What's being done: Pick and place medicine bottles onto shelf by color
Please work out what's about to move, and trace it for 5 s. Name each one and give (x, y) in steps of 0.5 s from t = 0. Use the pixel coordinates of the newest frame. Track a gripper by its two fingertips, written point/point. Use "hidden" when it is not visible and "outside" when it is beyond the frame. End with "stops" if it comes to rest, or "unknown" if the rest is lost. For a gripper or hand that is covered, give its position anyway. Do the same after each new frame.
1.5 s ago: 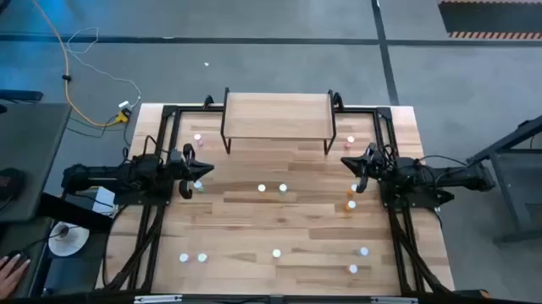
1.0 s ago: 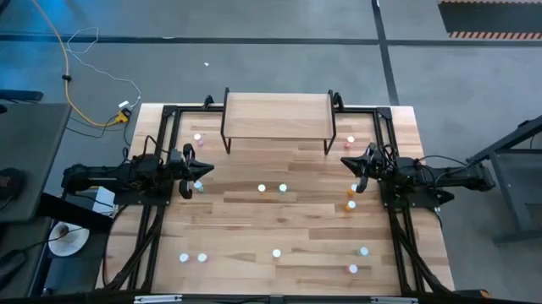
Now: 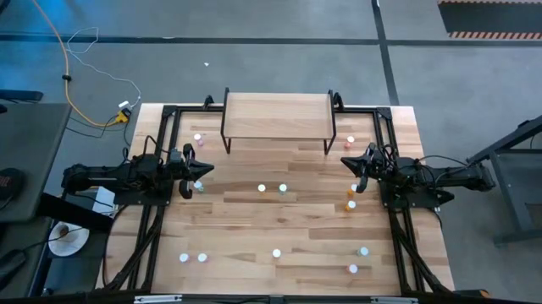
robot's left gripper: (214, 168)/(214, 168) (214, 168)/(214, 168) (214, 168)/(214, 168) (214, 167)/(214, 167) (213, 159)/(214, 164) (212, 155)/(214, 166) (208, 149)/(209, 162) (220, 149)/(221, 163) (239, 159)/(240, 173) (249, 171)/(249, 184) (255, 175)/(256, 188)

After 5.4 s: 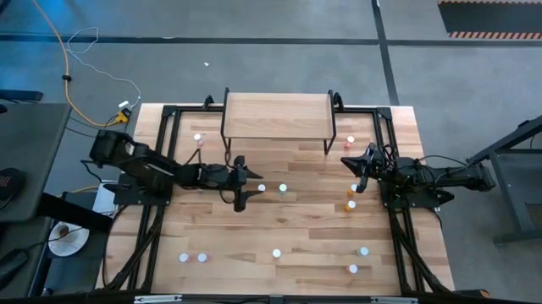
orange medicine bottle with white cap: (262, 190) (262, 190) (262, 190) (262, 189) (262, 188) (262, 188) (262, 187) (263, 176) (264, 164) (255, 139) (243, 104)
robot's left gripper: (263, 179)/(263, 192) (263, 181)/(263, 194) (262, 182)/(262, 195) (263, 181)/(264, 192) (263, 182)/(264, 190) (263, 183)/(263, 189) (263, 183)/(264, 189) (272, 180)/(273, 187) (272, 164)/(273, 171) (256, 133)/(258, 140) (242, 90)/(246, 97)

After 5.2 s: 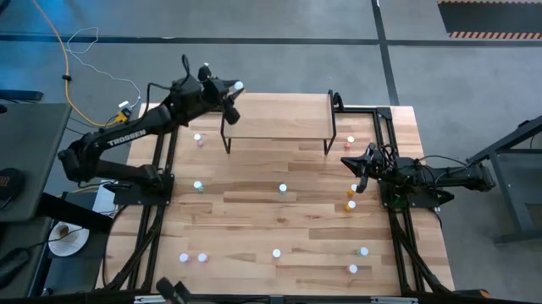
robot's left gripper: (239, 82)/(243, 88) (242, 82)/(246, 87) (241, 90)/(245, 95) (241, 91)/(245, 96) (239, 89)/(245, 97) (237, 88)/(243, 95) (238, 87)/(245, 95) (247, 105)/(251, 115) (253, 136)/(255, 147) (258, 165)/(258, 177) (256, 180)/(256, 192)

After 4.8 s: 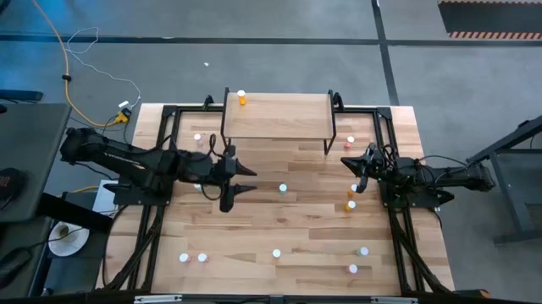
robot's left gripper: (257, 175)/(257, 187) (253, 186)/(253, 198) (248, 190)/(249, 203) (247, 183)/(249, 196) (244, 174)/(248, 185) (244, 169)/(248, 180) (242, 154)/(247, 164) stops
robot's right gripper: (340, 159)/(340, 159) (340, 159)/(340, 159) (342, 164)/(342, 160) (354, 160)/(352, 152) (327, 167)/(327, 158) (311, 171)/(311, 161) (296, 178)/(296, 169) (280, 186)/(280, 178) (278, 191)/(279, 183) stops

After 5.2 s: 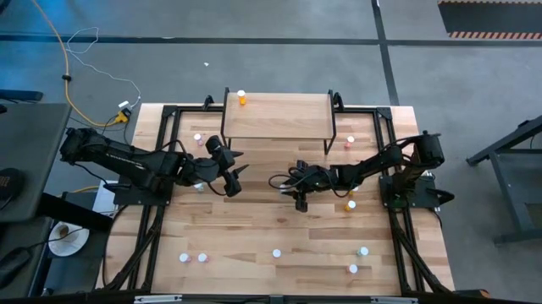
teal medicine bottle with white cap: (283, 189) (283, 189) (283, 189) (286, 176) (288, 162) (297, 133) (307, 98) (315, 95) (312, 102) stops
robot's left gripper: (243, 154)/(248, 164) (243, 154)/(248, 164) (243, 154)/(248, 164) (244, 155)/(248, 166) (243, 150)/(248, 160) (246, 141)/(251, 151) stops
robot's right gripper: (282, 193)/(282, 185) (282, 192)/(282, 186) (281, 191)/(282, 185) (281, 187)/(281, 181) (286, 165)/(287, 159) (297, 133)/(299, 127) (307, 98)/(311, 92) (313, 95)/(317, 91) (308, 102)/(311, 98) stops

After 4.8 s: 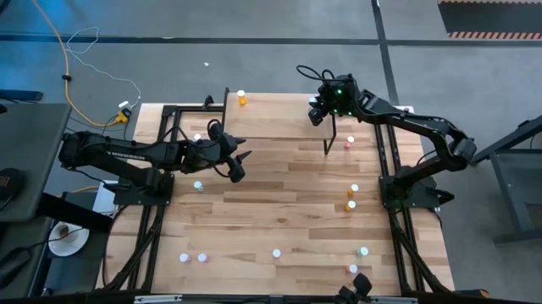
robot's left gripper: (246, 141)/(251, 151) (246, 141)/(251, 151) (245, 141)/(250, 151) (245, 141)/(250, 151) (245, 141)/(250, 151) (244, 139)/(249, 150) (231, 145)/(237, 158) (224, 172)/(227, 185) (214, 208)/(212, 223) (210, 230)/(207, 245) (207, 239)/(204, 255)
robot's right gripper: (310, 104)/(314, 100) (311, 103)/(316, 98) (310, 102)/(316, 97) (312, 99)/(317, 94) (312, 98)/(317, 93) (308, 111)/(312, 105) (301, 129)/(305, 122) (297, 149)/(300, 142) (295, 163)/(297, 155) (296, 170)/(298, 162) (296, 170)/(298, 162)

